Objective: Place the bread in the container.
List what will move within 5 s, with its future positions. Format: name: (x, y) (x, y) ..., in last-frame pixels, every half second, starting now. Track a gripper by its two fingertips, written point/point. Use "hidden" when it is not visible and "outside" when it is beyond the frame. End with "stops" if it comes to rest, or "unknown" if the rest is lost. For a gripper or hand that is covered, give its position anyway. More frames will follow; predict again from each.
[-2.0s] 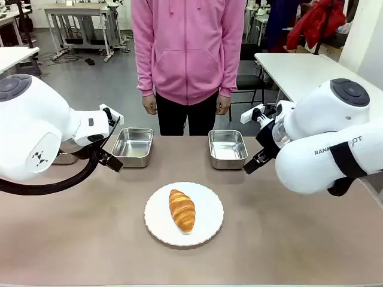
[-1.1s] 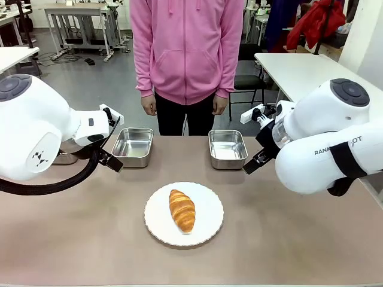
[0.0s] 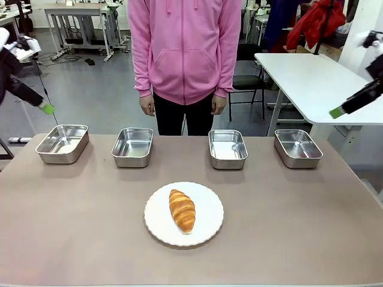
robot's left gripper: (53, 113)/(40, 105) (47, 112)/(35, 103) (18, 99)/(12, 94) outside outside outside outside stops
robot's right gripper: (348, 104)/(331, 115) (346, 103)/(329, 115) (371, 93)/(359, 100) (382, 87)/(378, 91) outside outside stops

